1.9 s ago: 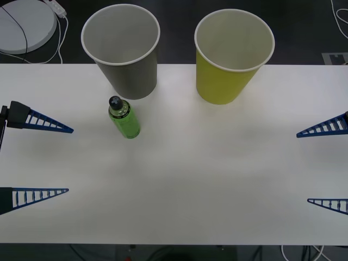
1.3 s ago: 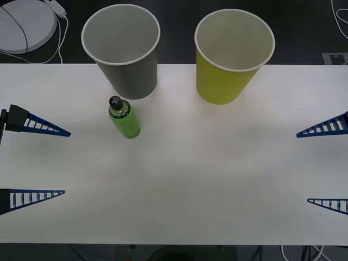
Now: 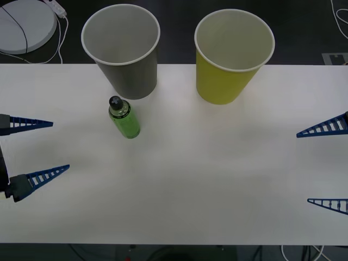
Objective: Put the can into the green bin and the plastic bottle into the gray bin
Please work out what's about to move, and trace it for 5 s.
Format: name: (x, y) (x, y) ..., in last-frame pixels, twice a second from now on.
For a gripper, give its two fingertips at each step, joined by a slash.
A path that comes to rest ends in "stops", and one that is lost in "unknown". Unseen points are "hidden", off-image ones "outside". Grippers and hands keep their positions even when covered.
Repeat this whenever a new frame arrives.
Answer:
robot's left gripper: (70, 165)/(54, 126) (80, 158)/(57, 126) (93, 155)/(69, 125) (100, 150)/(76, 122) (107, 148)/(83, 122) (115, 143)/(91, 117) (121, 136)/(96, 112) (131, 131)/(106, 108) (138, 126)/(113, 103) (139, 125)/(116, 103) (130, 116)/(124, 111)

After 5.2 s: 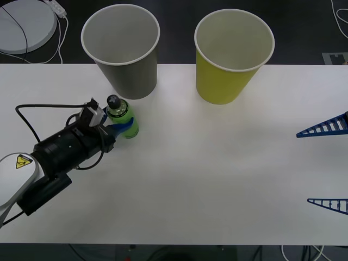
green plastic bottle with black cap: (122, 117) (120, 119) (113, 117) (106, 112) (95, 110) (79, 105) (60, 93) (45, 83) (29, 73) (18, 58) (18, 41)
robot's left gripper: (130, 116)/(125, 111) (127, 117)/(123, 113) (121, 116)/(116, 112) (115, 111)/(109, 107) (104, 110)/(98, 105) (89, 104)/(84, 99) (71, 92)/(65, 87) (53, 84)/(46, 78) (43, 77)/(37, 71) (25, 60)/(20, 53) (32, 45)/(27, 39)

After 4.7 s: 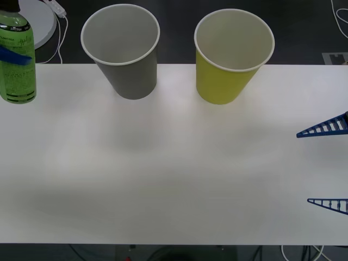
green plastic bottle with black cap: (15, 50) (23, 34) (39, 19) (58, 8) (68, 3) (84, 1) (96, 1) (107, 1) (117, 16) (128, 45) (133, 53)
robot's left gripper: (27, 53)/(22, 47) (36, 38)/(31, 32) (53, 25)/(48, 19) (68, 12)/(64, 6) (77, 1)/outside outside outside outside outside (131, 5)/outside (125, 7)/outside

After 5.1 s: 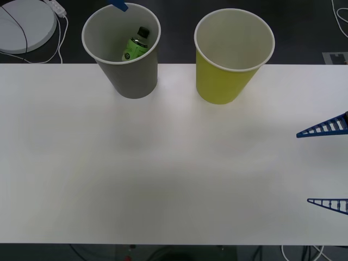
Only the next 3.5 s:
robot's left gripper: (124, 8)/outside (103, 22)/outside (85, 44)/(63, 10) (78, 76)/(59, 42) (60, 113)/(52, 72) (47, 141)/(45, 94) (39, 162)/(40, 111) (35, 179)/(40, 125)

